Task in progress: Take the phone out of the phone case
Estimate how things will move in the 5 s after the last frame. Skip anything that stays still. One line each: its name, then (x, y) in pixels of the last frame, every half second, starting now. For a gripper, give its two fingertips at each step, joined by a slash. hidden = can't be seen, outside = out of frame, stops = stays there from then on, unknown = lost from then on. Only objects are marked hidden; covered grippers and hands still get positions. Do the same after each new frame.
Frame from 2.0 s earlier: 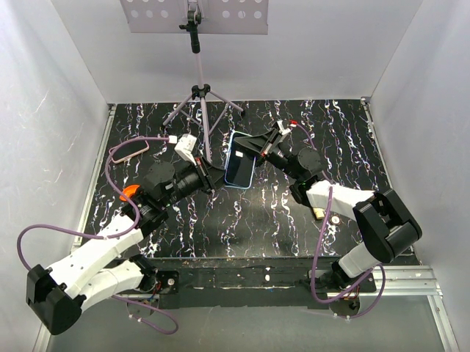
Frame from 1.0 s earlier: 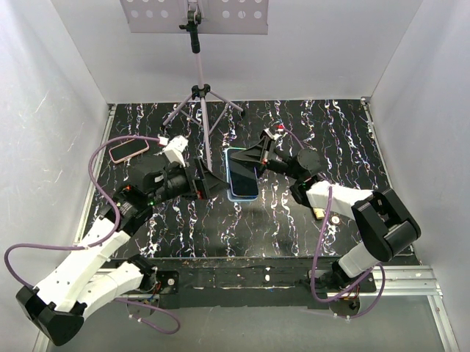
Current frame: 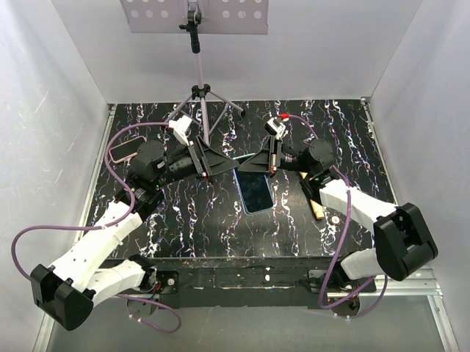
dark blue phone: (253, 184) (251, 185) (249, 187) (239, 173) (234, 164) (234, 163) (233, 162) (231, 164) (231, 160) (232, 155) (233, 152)
light blue phone case: (253, 184) (251, 186) (249, 188) (239, 174) (234, 164) (234, 164) (233, 163) (231, 165) (231, 161) (232, 157) (233, 153)
robot's left gripper: (234, 166)/(238, 163) (237, 165)/(238, 163) (237, 164)/(238, 163) (217, 148)/(217, 147) (217, 146)/(217, 144) (217, 144)/(217, 143) (216, 146)/(217, 145) (217, 151)/(219, 145) (213, 185)/(219, 177) (229, 191)/(233, 185) (231, 187)/(235, 180)
robot's right gripper: (237, 167)/(237, 167) (234, 169)/(234, 170) (236, 172)/(236, 173) (253, 175)/(256, 178) (254, 179)/(256, 183) (253, 178)/(254, 180) (249, 176)/(250, 179) (243, 178)/(243, 178) (244, 170)/(244, 170) (243, 166)/(243, 166) (245, 166)/(245, 166)

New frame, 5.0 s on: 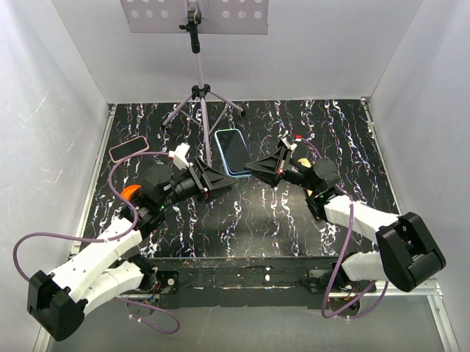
dark blue phone: (234, 152) (236, 148) (238, 147) (236, 150) (234, 156) (253, 161) (265, 166) (267, 170) stops
light blue phone case: (234, 153) (236, 150) (238, 148) (232, 149) (215, 178) (210, 191) (210, 192) (210, 193) (210, 198) (210, 204) (208, 206)
robot's left gripper: (231, 187)/(235, 179) (233, 181)/(238, 173) (231, 180)/(236, 171) (226, 179)/(231, 170) (222, 177)/(228, 166) (197, 189)/(216, 182) (196, 178)/(217, 181) (198, 188)/(218, 189) (204, 215)/(223, 214) (210, 207)/(229, 205) (198, 210)/(208, 210)
robot's right gripper: (245, 166)/(245, 166) (246, 162)/(246, 162) (245, 163)/(245, 163) (244, 164)/(244, 164) (242, 173)/(242, 173) (265, 178)/(265, 178) (273, 185)/(273, 185) (275, 188)/(275, 188) (274, 187)/(274, 187) (275, 188)/(275, 188) (275, 191)/(275, 191)

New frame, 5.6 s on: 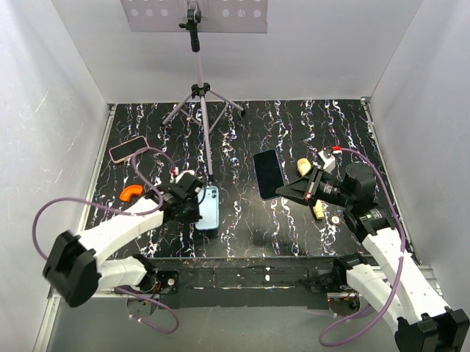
dark blue phone: (269, 175) (267, 174) (263, 174) (260, 173) (252, 160) (229, 209) (214, 230) (203, 233) (196, 234) (193, 234) (192, 235)
light blue phone case: (207, 208) (196, 196) (189, 184) (182, 173) stops
robot's left gripper: (195, 219)/(196, 219) (168, 187)/(169, 186) (161, 210)/(182, 194) (169, 210)/(189, 197) (166, 206)/(187, 195) (167, 201)/(187, 188) (168, 198)/(187, 185) (169, 198)/(187, 185) (169, 198)/(187, 185) (168, 188)/(188, 174) (144, 171)/(152, 147)
robot's right gripper: (277, 190)/(277, 190) (277, 189)/(277, 189) (276, 192)/(276, 192) (268, 186)/(268, 186) (256, 159)/(256, 159) (237, 223)/(237, 223) (220, 244)/(220, 244) (212, 244)/(213, 245) (202, 247)/(208, 252) (201, 244)/(214, 248) (229, 225)/(242, 225)

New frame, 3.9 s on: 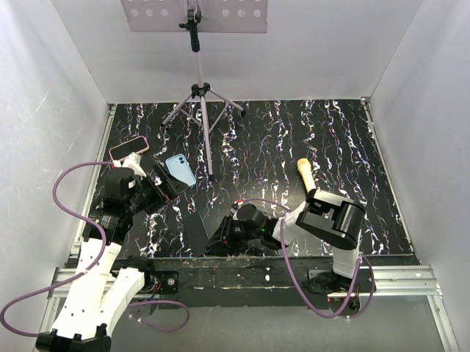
phone in pink case: (128, 149) hidden hidden (128, 149) (128, 149) (131, 151) (137, 155) (141, 154) (141, 155) (158, 164) (198, 186)
robot's left gripper: (169, 198)/(187, 185) (168, 193)/(188, 180) (152, 171)/(166, 149) (133, 151)/(138, 131) (113, 137)/(129, 123) (115, 148)/(128, 132) (126, 169)/(143, 154) (133, 162)/(153, 153) (135, 157)/(148, 151) (142, 158)/(155, 145) (210, 209)/(223, 196)
robot's right gripper: (204, 246)/(207, 249) (197, 248)/(207, 253) (219, 236)/(233, 236) (250, 222)/(263, 223) (265, 221)/(277, 222) (267, 222)/(279, 224) (267, 220)/(278, 222) (270, 223)/(281, 224) (271, 224)/(282, 227) (268, 223)/(280, 226) (232, 218)/(243, 217)

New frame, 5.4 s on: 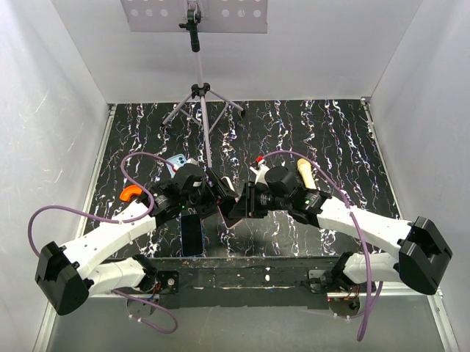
phone in pink case: (229, 203) (235, 202) (246, 191) (254, 181) (260, 181) (268, 189) (268, 186) (270, 182) (271, 186) (274, 185) (277, 184)
robot's left gripper: (222, 207)/(235, 195) (220, 207)/(236, 193) (238, 197)/(243, 190) (251, 199)/(253, 197) (258, 199)/(258, 198) (261, 213)/(262, 213) (257, 218)/(258, 216) (253, 219)/(255, 216) (256, 212)/(257, 211) (259, 211)/(259, 211) (265, 213)/(265, 214)
robot's right gripper: (229, 214)/(233, 215) (236, 216)/(237, 216) (249, 200)/(249, 201) (254, 193)/(254, 193) (260, 179)/(261, 182) (264, 185)/(265, 186) (267, 180)/(267, 181) (269, 174)/(269, 174) (270, 179)/(269, 180) (270, 180)/(270, 180) (274, 178)/(274, 178)

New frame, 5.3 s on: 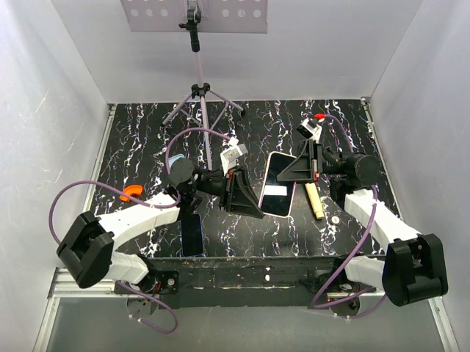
phone in pink case: (278, 184) (281, 175) (280, 157) (274, 159) (269, 162) (265, 165) (271, 175) (276, 175) stops
robot's left gripper: (266, 214)/(265, 215) (269, 203)/(269, 204) (266, 182)/(267, 182) (269, 181)/(270, 180) (260, 180)/(262, 181) (260, 186)/(261, 186) (242, 195)/(250, 196) (257, 203)/(259, 200) (264, 205)/(264, 199) (267, 202)/(266, 194) (266, 202)/(265, 194)
robot's right gripper: (275, 177)/(274, 178) (274, 165)/(274, 166) (274, 145)/(274, 146) (262, 143)/(262, 144) (261, 147)/(261, 148) (256, 151)/(256, 153) (263, 163)/(263, 163) (265, 163)/(265, 164) stops

